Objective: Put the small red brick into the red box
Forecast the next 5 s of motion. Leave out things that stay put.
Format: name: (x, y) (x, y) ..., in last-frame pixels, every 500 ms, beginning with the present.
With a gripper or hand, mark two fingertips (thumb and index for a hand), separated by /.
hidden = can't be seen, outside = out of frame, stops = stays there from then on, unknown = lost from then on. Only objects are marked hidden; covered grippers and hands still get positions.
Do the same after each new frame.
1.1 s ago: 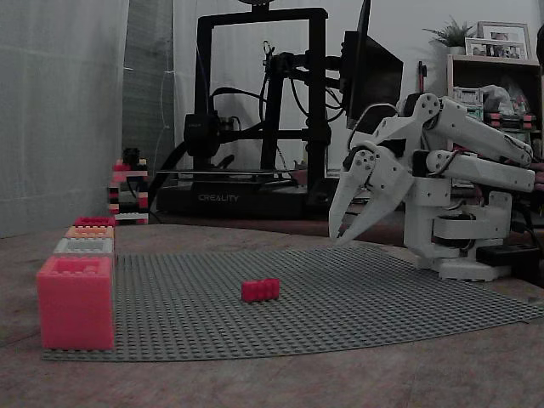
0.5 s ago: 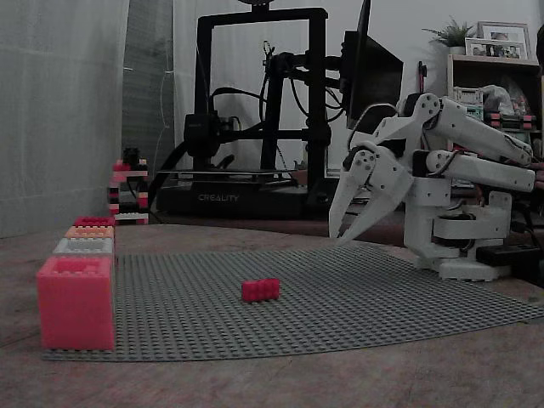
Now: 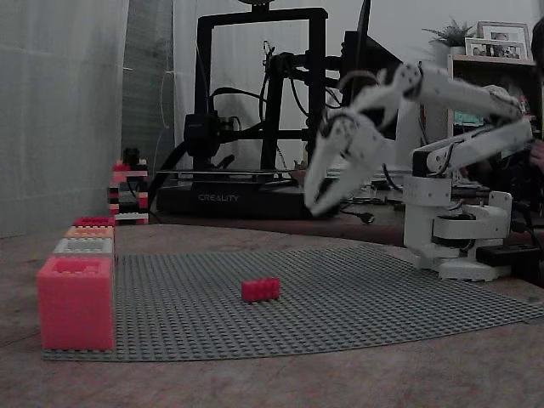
small red brick: (260, 290) (260, 290) (260, 290) (260, 290) (260, 290) (260, 290) (259, 289) (247, 279) (180, 214) hidden hidden
human hand: (534, 143)/(530, 150) (524, 134)/(521, 142) (513, 125)/(511, 133) (508, 120)/(507, 128) (507, 120)/(506, 128) (505, 120)/(503, 128) (504, 120)/(502, 129) (504, 121)/(502, 129) (499, 122)/(497, 131) (494, 123)/(491, 132) (491, 124)/(488, 132)
gripper: (310, 211)/(310, 211) (272, 223)/(272, 223) (257, 248)/(258, 250) (267, 261)/(269, 264) (270, 266)/(272, 269) (268, 279)/(272, 283) (260, 287)/(263, 291) (261, 291)/(262, 292) (173, 215)/(168, 212) (132, 192)/(128, 188) (108, 192)/(105, 188)

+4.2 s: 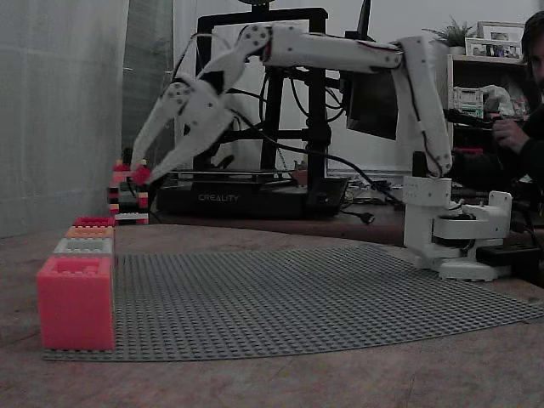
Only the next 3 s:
human hand: (496, 123)/(494, 132) (493, 124)/(490, 132) (490, 124)/(486, 132) (493, 127)/(488, 135) (518, 142)/(514, 150) (533, 151)/(530, 158) outside
gripper: (142, 179)/(137, 175) (123, 193)/(119, 189) (107, 197)/(104, 193) (105, 198)/(102, 195) (167, 160)/(167, 160) (317, 233)/(317, 233) (335, 242)/(335, 242)

